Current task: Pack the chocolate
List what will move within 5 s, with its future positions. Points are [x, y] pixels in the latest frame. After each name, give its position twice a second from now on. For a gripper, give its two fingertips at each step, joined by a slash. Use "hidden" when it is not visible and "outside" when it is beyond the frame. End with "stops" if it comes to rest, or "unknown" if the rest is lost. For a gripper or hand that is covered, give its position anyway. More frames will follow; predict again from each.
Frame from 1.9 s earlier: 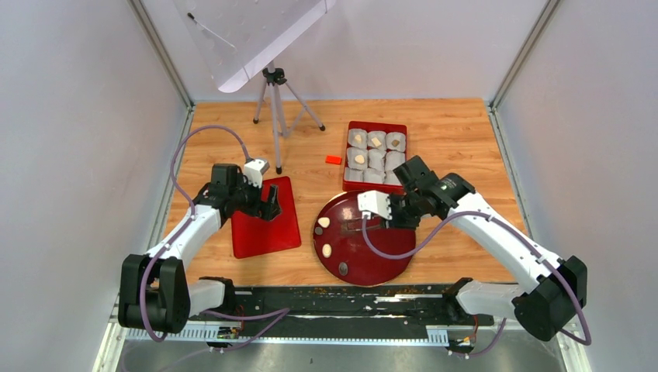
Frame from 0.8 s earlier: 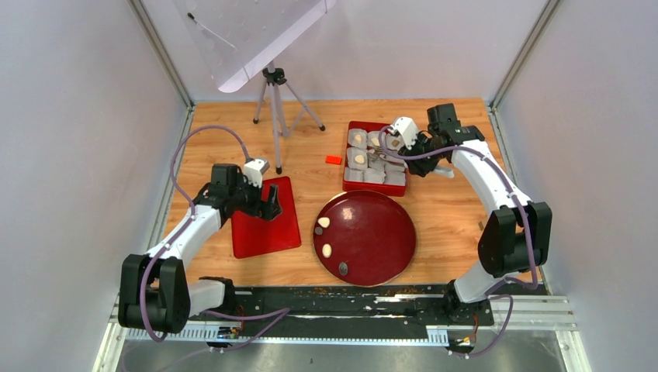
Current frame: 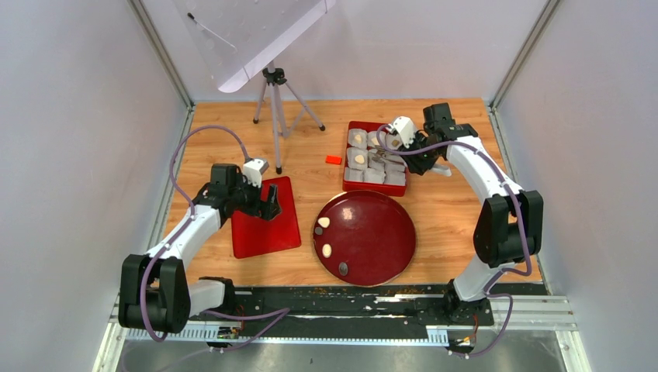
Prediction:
metal tongs with white handle: [410, 163] [410, 162] [409, 159] [399, 173] [375, 210] [366, 218] [363, 216] [363, 216] [380, 200] [406, 171] [421, 163]
white oval chocolate: [324, 222] [324, 222] [324, 222] [324, 222] [324, 222] [324, 222] [324, 222] [326, 220] [338, 199] [366, 159] [385, 152]
robot's right gripper: [412, 170]/[417, 163] [411, 171]/[417, 163] [410, 169]/[417, 161] [401, 171]/[406, 164] [386, 225]/[386, 217] [380, 224]/[380, 214] [375, 224]/[375, 212] [374, 223]/[374, 213] [386, 213]/[387, 203] [408, 179]/[413, 171] [423, 171]/[429, 163]

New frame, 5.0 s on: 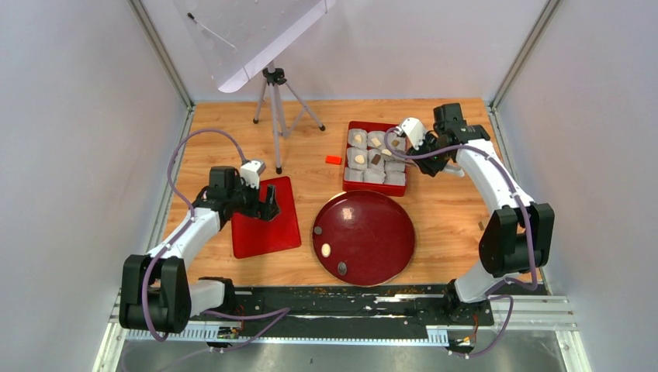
metal tongs with white handle: [423, 162] [425, 160] [426, 161] [426, 161] [426, 161] [421, 164] [375, 206] [364, 231] [362, 234] [356, 234] [356, 233]
robot's right gripper: [424, 171]/[430, 163] [428, 170]/[433, 162] [428, 170]/[434, 162] [429, 170]/[434, 162] [429, 170]/[435, 161] [424, 164]/[427, 159] [383, 214]/[383, 207] [379, 233]/[375, 222] [378, 236]/[372, 222] [373, 234]/[367, 220] [371, 232]/[366, 220]

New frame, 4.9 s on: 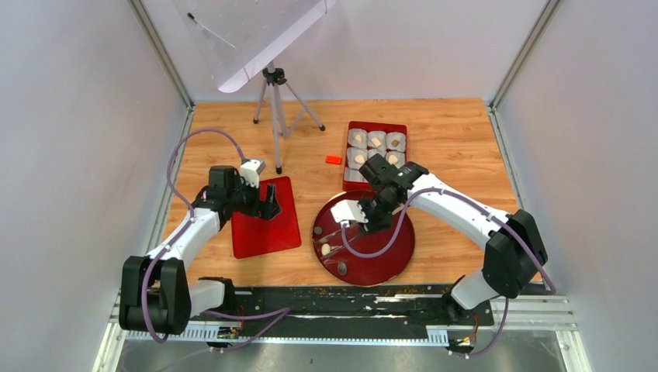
metal tongs with white handle: [356, 233] [355, 229] [364, 214] [391, 168] [391, 168] [391, 170] [392, 170] [392, 168] [394, 170] [394, 211] [376, 247]
white oval chocolate: [326, 250] [325, 246] [330, 228] [351, 166] [354, 171] stops
robot's right gripper: [371, 232]/[366, 220] [373, 229]/[368, 219] [375, 215]/[371, 204] [394, 176]/[396, 165] [394, 173]/[397, 163] [394, 175]/[397, 166] [396, 178]/[398, 169] [395, 177]/[398, 167] [398, 170]/[400, 164] [395, 209]/[394, 197] [391, 245]/[384, 232]

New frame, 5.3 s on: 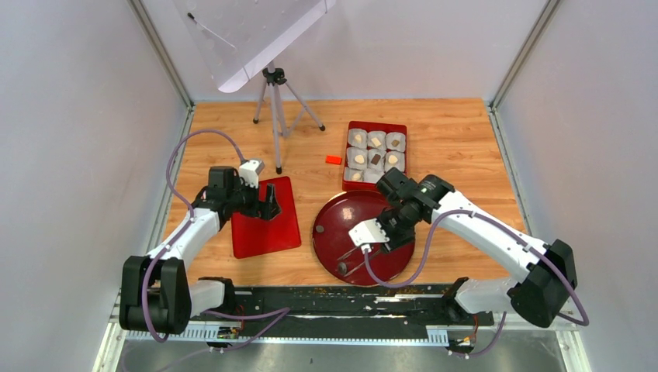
metal tongs with white handle: [375, 250] [374, 249] [376, 234] [396, 182] [407, 166] [409, 168] [409, 170] [411, 160] [390, 168] [371, 206] [365, 212]
dark oval chocolate: [342, 268] [342, 268] [341, 252] [356, 185] [366, 166] [370, 171] [370, 174] [370, 175] [370, 176] hidden hidden
robot's right gripper: [393, 245]/[385, 232] [389, 245]/[381, 234] [388, 235]/[382, 225] [403, 183]/[404, 172] [411, 171]/[413, 162] [413, 177]/[416, 168] [414, 178]/[417, 168] [414, 173]/[418, 163] [387, 178]/[388, 169] [375, 215]/[374, 205] [372, 219]/[371, 208]

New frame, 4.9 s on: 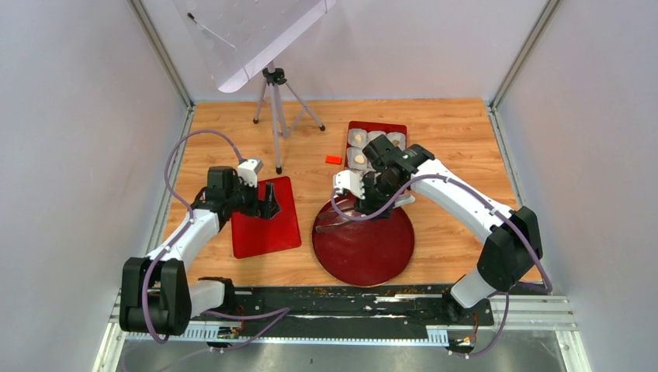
metal tongs with white handle: [365, 212] [363, 212] [363, 211] [372, 206] [391, 188] [418, 159] [426, 156] [425, 159] stops
dark round chocolate: [319, 228] [319, 226] [322, 222] [331, 213] [349, 189] [375, 158] [387, 159] [392, 165] [391, 170] [391, 174] [392, 178]
robot's right gripper: [372, 219]/[371, 207] [368, 221]/[368, 209] [365, 221]/[365, 211] [368, 221]/[367, 213] [389, 199]/[391, 190] [424, 167]/[427, 159] [431, 161]/[433, 153] [433, 168]/[435, 160] stops

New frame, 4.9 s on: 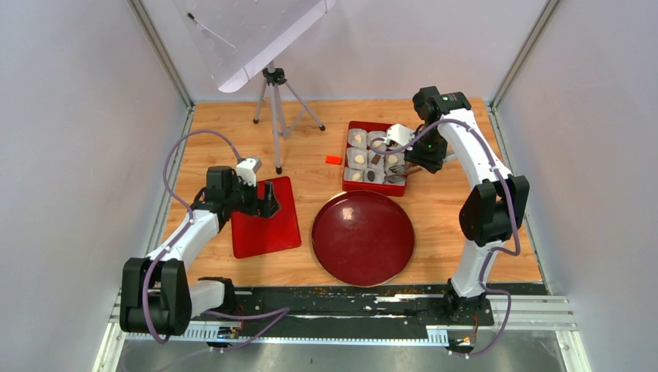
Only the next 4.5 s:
metal tongs with white handle: [424, 164] [454, 145] [484, 152] [489, 163] [481, 163] [474, 162] stops
robot's right gripper: [434, 172]/[436, 162] [444, 150]/[448, 142] [482, 161]/[489, 159] [482, 173]/[489, 172] [479, 166]/[486, 166] [466, 168]/[482, 167] [473, 144]/[499, 143] [406, 220]/[406, 219] [413, 241]/[413, 240] [408, 243]/[408, 242]

